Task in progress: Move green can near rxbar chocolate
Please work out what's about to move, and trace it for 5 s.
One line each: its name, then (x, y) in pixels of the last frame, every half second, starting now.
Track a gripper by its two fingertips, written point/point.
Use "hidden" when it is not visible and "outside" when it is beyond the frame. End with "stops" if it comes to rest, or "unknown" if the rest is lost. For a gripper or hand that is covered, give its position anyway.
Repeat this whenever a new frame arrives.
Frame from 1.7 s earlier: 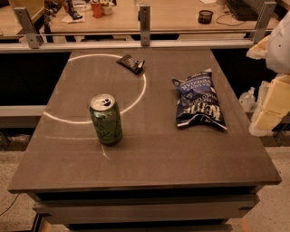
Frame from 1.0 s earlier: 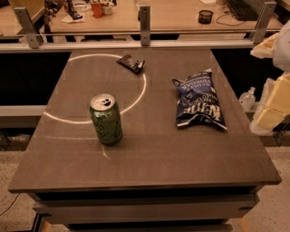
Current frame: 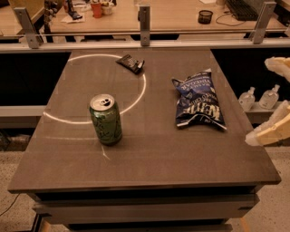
robot gripper with cream fingers: (247, 140)/(266, 63) (226, 153)/(244, 75) (213, 159)/(231, 80) (201, 159)/(222, 81) (176, 157)/(202, 84) (150, 153)/(180, 87) (131, 149)/(162, 88) (113, 147)/(144, 89) (100, 150)/(130, 91) (89, 150)/(116, 94) (87, 132)/(105, 100)

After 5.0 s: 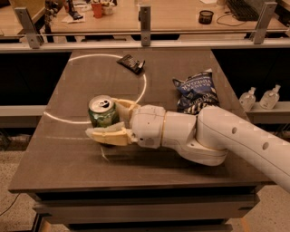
green soda can: (105, 121) (106, 121) (119, 108) (139, 88) (162, 69) (171, 56) (172, 48) (169, 43) (164, 43) (158, 47) (154, 49)
robot gripper with cream fingers: (87, 132)/(105, 100) (91, 127)/(107, 100) (104, 112)/(121, 88) (125, 92)/(142, 69) (148, 71)/(165, 50) (158, 57)/(175, 37) (159, 48)/(177, 31) (156, 42)/(174, 27) (152, 39)/(169, 29) (147, 42)/(163, 35) (143, 44)/(159, 39)

